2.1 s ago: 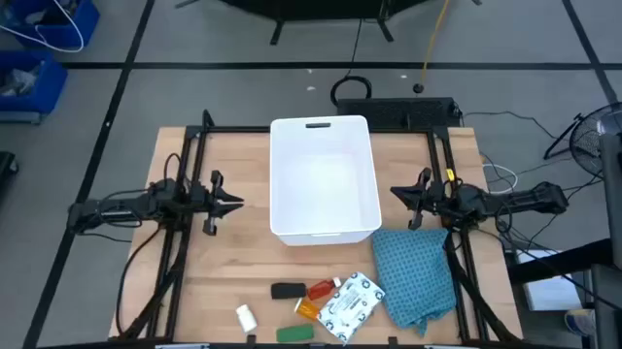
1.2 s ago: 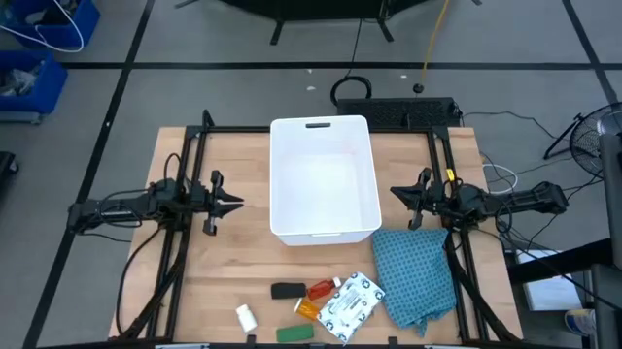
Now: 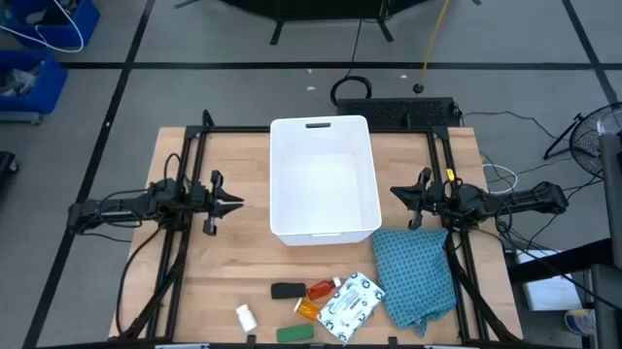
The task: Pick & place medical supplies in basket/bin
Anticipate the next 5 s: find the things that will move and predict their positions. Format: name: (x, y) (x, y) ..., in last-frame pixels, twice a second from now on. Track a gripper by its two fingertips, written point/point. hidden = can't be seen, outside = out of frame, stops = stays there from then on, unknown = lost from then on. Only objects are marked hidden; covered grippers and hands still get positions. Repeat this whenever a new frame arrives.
robot's left gripper: (244, 201)/(243, 205) (244, 201)/(243, 205) (244, 201)/(243, 205) (244, 200)/(243, 204) (244, 201)/(243, 204) (239, 201)/(238, 205) (260, 219)/(259, 224) (274, 233)/(275, 237) (278, 269)/(279, 293) (285, 279)/(284, 306) (290, 278)/(289, 299)
robot's right gripper: (390, 191)/(390, 191) (390, 191)/(390, 191) (390, 191)/(390, 191) (390, 191)/(390, 191) (391, 190)/(391, 190) (390, 190)/(390, 190) (392, 186)/(392, 186) (394, 182)/(394, 181) stops

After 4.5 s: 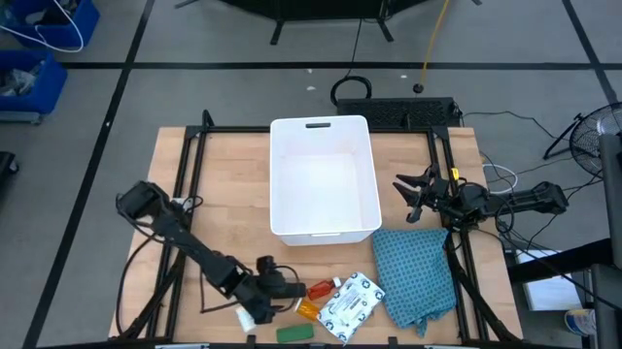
black bottle: (289, 290) (285, 287) (281, 284) (258, 247) (234, 198) (265, 175) (324, 158) (341, 179) (337, 190) stops
robot's left gripper: (285, 279)/(284, 306) (290, 278)/(289, 299) (286, 286)/(285, 291) (251, 233)/(252, 241) (235, 193)/(236, 200) (235, 160)/(238, 165) (320, 148)/(321, 154) (338, 178)/(339, 183) (334, 188)/(334, 193) (333, 189)/(334, 198) (335, 170)/(336, 195)

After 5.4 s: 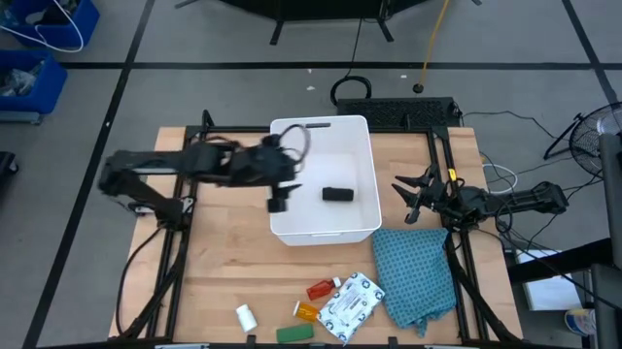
robot's left gripper: (297, 162)/(299, 182) (273, 199)/(273, 200) (264, 209)/(264, 209) (263, 208)/(263, 211) (263, 207)/(263, 210) (263, 206)/(263, 208) stops
robot's right gripper: (392, 186)/(395, 180) (392, 187)/(394, 180) (390, 189)/(393, 183) (398, 199)/(399, 191) (382, 243)/(379, 227) (356, 298)/(356, 278) (336, 325)/(335, 305) (323, 336)/(323, 316) (327, 346)/(329, 328) (326, 338)/(330, 321) (339, 328)/(342, 313)

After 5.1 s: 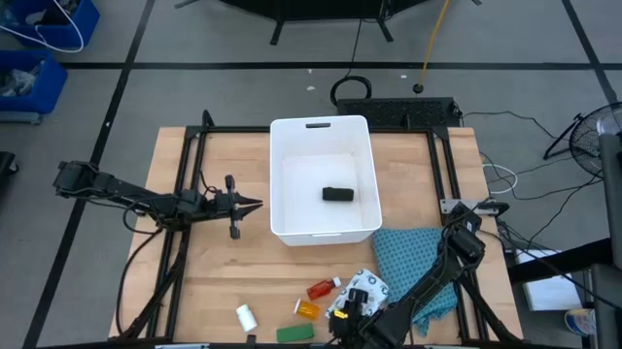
black bottle: (337, 194) (337, 194) (337, 194) (337, 194) hidden (337, 194) (338, 185) (339, 177) stops
white and blue patterned packet: (358, 302) (342, 311) (333, 323) (340, 289) (340, 192) (322, 171) (317, 171) stops
orange pill bottle: (307, 309) (306, 310) (300, 320) (300, 310) stops
robot's right gripper: (339, 328)/(342, 313) (335, 319)/(335, 318) (329, 307)/(329, 307) (346, 274)/(346, 274) (343, 180)/(343, 180) (314, 157)/(314, 157) (303, 163)/(303, 163) (309, 183)/(309, 183) (307, 188)/(307, 188) (307, 187)/(306, 173) (336, 164)/(336, 163)

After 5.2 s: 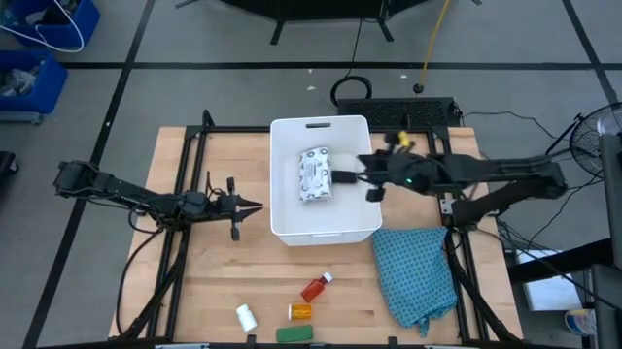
robot's left gripper: (263, 205)/(264, 208) (263, 205)/(264, 208) (263, 205)/(264, 208) (263, 205)/(264, 208) (263, 205)/(264, 208) (263, 206)/(264, 208) (263, 206)/(263, 209) (263, 207)/(263, 209) (263, 209)/(263, 212) (259, 242)/(259, 245) (245, 275)/(243, 278)
robot's right gripper: (361, 155)/(361, 155) (388, 172)/(388, 172) (379, 210)/(379, 210) (372, 216)/(372, 216) (368, 225)/(368, 225) (377, 216)/(377, 216) (387, 222)/(387, 222) (389, 216)/(389, 216) stops

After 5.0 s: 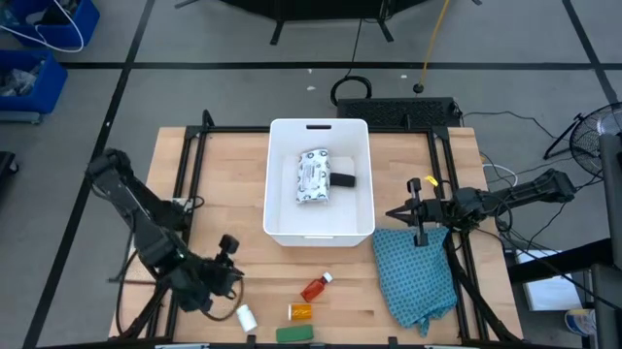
white pill bottle: (246, 318) (246, 318) (246, 318) (246, 318) (246, 318) (244, 295) (238, 249) (230, 201) (261, 184) (312, 190) (337, 200)
robot's left gripper: (245, 275)/(243, 278) (239, 295)/(227, 310) (252, 308)/(235, 325) (257, 311)/(239, 326) (251, 317)/(241, 325) (248, 291)/(240, 301) (243, 242)/(240, 255) (231, 189)/(234, 202) (235, 165)/(240, 177) (319, 182)/(318, 194) (340, 199)/(338, 209)

